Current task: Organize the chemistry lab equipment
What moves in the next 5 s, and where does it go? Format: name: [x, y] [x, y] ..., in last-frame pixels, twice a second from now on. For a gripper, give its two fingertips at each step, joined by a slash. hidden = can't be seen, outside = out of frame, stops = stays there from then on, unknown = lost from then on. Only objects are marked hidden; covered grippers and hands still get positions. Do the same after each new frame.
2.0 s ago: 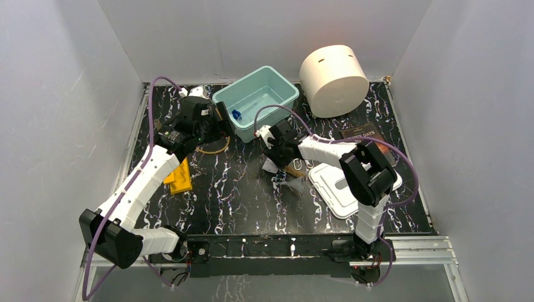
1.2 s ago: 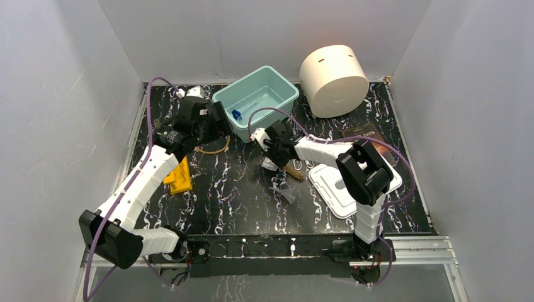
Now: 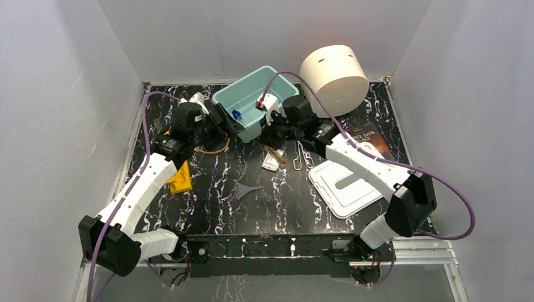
brown test-tube brush: [276, 155] [262, 128] [250, 100] [244, 102] [245, 109] [249, 113] stops
clear plastic funnel: [245, 190] [251, 172] [262, 166] [256, 166] [250, 170] [248, 173] [245, 182] [244, 190] [244, 192] [244, 189] [243, 183]
robot's left gripper: [227, 139]/[244, 127] [221, 133]/[237, 121] [198, 140]/[217, 127] [194, 146]/[215, 134] [193, 148]/[215, 136] [192, 149]/[214, 137] [198, 148]/[220, 137] [203, 150]/[224, 138] [206, 160]/[225, 146] [202, 162]/[221, 148] [196, 162]/[216, 148]
robot's right gripper: [258, 140]/[258, 140] [260, 103]/[260, 103] [256, 78]/[256, 78] [254, 91]/[254, 91] [252, 95]/[254, 96] [248, 90]/[255, 92] [258, 88]/[273, 88] [272, 161]/[286, 154] [267, 195]/[274, 180] [255, 192]/[258, 177] [251, 188]/[252, 181]

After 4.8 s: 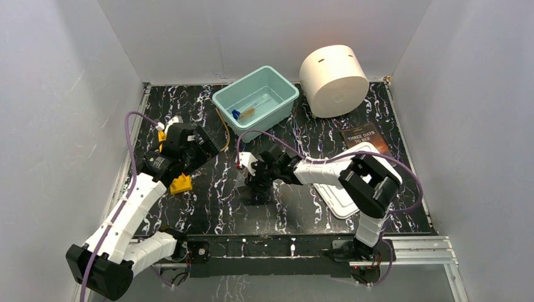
clear plastic funnel: [244, 185] [243, 180] [243, 168] [243, 151] [242, 112] [239, 96] hidden [239, 112] stops
robot's left gripper: [198, 163]/[218, 148] [195, 163]/[215, 148] [191, 166]/[210, 149] [211, 157]/[228, 139] [206, 145]/[223, 127] [197, 146]/[217, 129] [193, 144]/[215, 129] stops
robot's right gripper: [252, 190]/[254, 177] [250, 185]/[250, 182] [250, 180]/[251, 179] [249, 158]/[249, 157] [251, 117]/[251, 116] [240, 103]/[241, 102] [241, 115]/[242, 115] [246, 126]/[246, 126] [243, 124]/[243, 124] [241, 125]/[246, 123] [244, 108]/[255, 103]

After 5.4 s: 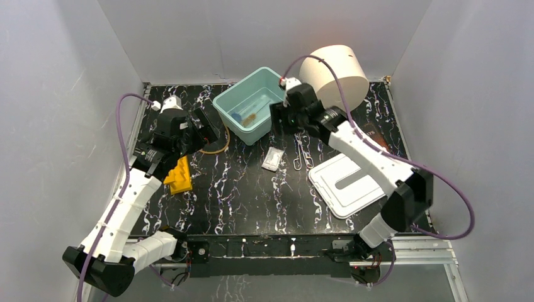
metal crucible tongs: [300, 151] [300, 151] [300, 151] [300, 151] [299, 156] [298, 163] [297, 170] [292, 165] [289, 157] [286, 137] [277, 99]
robot's left gripper: [194, 142]/[217, 130] [201, 141]/[223, 130] [201, 141]/[224, 130] [202, 143]/[225, 132] [202, 143]/[225, 132] [217, 152]/[236, 144] [236, 165]/[254, 160] [267, 176]/[283, 174] [286, 173]/[293, 172] [286, 173]/[287, 173] [274, 140]/[275, 140]
robot's right gripper: [272, 129]/[288, 125] [296, 147]/[311, 146] [295, 149]/[305, 147] [297, 145]/[304, 144] [298, 143]/[300, 142] [298, 149]/[300, 149] [299, 158]/[301, 159] [296, 159]/[298, 160] [294, 152]/[295, 153] [292, 150]/[295, 152] [295, 130]/[304, 136]

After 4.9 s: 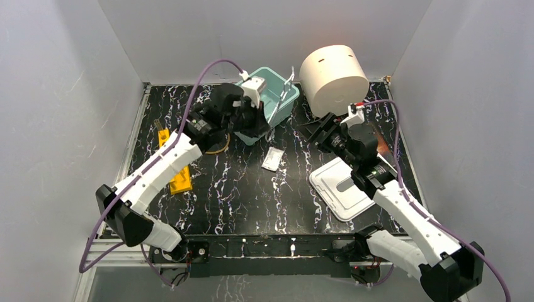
metal crucible tongs: [281, 101] [267, 95] [262, 99] [266, 108] [261, 111] stops
robot's left gripper: [269, 128]/[270, 128] [254, 115]/[256, 115] [248, 112]/[249, 113] [251, 124]/[252, 125] [253, 129]/[254, 129] [253, 116]/[259, 120] [234, 88]/[255, 95] [224, 128]/[245, 125] [222, 157]/[241, 150] [228, 165]/[245, 159] [230, 176]/[246, 169]
robot's right gripper: [298, 126]/[308, 133] [294, 117]/[308, 121] [289, 128]/[304, 131] [290, 131]/[304, 133] [286, 132]/[300, 134] [286, 132]/[300, 134] [287, 137]/[301, 139] [271, 161]/[285, 162] [275, 156]/[288, 160] [280, 154]/[283, 155] [277, 160]/[277, 160]

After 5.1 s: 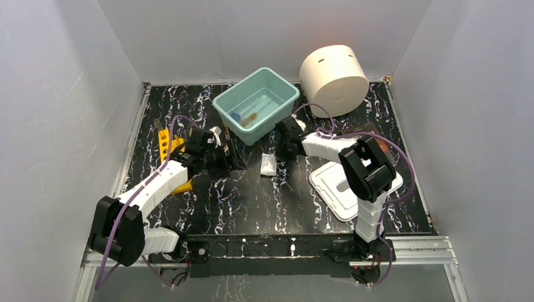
small white packet: [269, 164] [259, 178] [252, 184] [254, 183] [255, 181] [257, 166] [261, 147] [264, 137] [263, 127] [260, 104] [257, 103]
robot's left gripper: [230, 174]/[246, 167] [234, 187]/[247, 178] [240, 191]/[247, 185] [244, 189]/[246, 187] [245, 182]/[246, 182] [248, 170]/[248, 169] [251, 149]/[251, 149] [253, 144]/[253, 143] [243, 143]/[253, 130] [210, 145]/[228, 135] [203, 146]/[221, 138]
robot's right gripper: [278, 159]/[278, 159] [268, 174]/[268, 174] [264, 179]/[264, 179] [263, 181]/[263, 181] [259, 175]/[268, 180] [262, 164]/[274, 174] [260, 145]/[270, 154] [266, 133]/[268, 134] [266, 122]/[266, 122] [262, 97]/[262, 97] [252, 96]/[253, 97]

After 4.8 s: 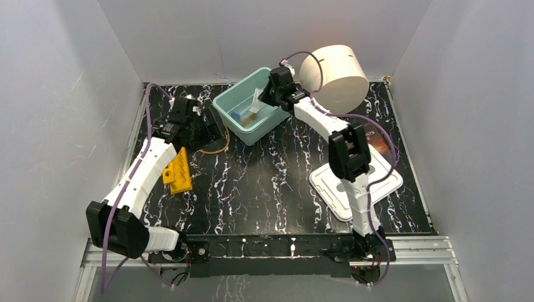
tan rubber tubing: [214, 139] [214, 139] [214, 139] [214, 139] [213, 140] [213, 144] [212, 148] [212, 150] [212, 150] [211, 152] [209, 154]
robot's left gripper: [203, 146]/[222, 136] [203, 146]/[220, 138] [206, 146]/[219, 140] [209, 152]/[220, 148] [211, 149]/[223, 147] [214, 152]/[225, 149] [221, 162]/[229, 161] [219, 158]/[228, 157] [217, 159]/[226, 159] [219, 160]/[222, 160] [225, 168]/[226, 168]
robot's right gripper: [260, 98]/[260, 98] [250, 94]/[255, 95] [258, 102]/[265, 103] [268, 106]/[276, 107] [271, 111]/[279, 112] [271, 115]/[280, 116] [274, 120]/[282, 122] [276, 123]/[285, 125] stops

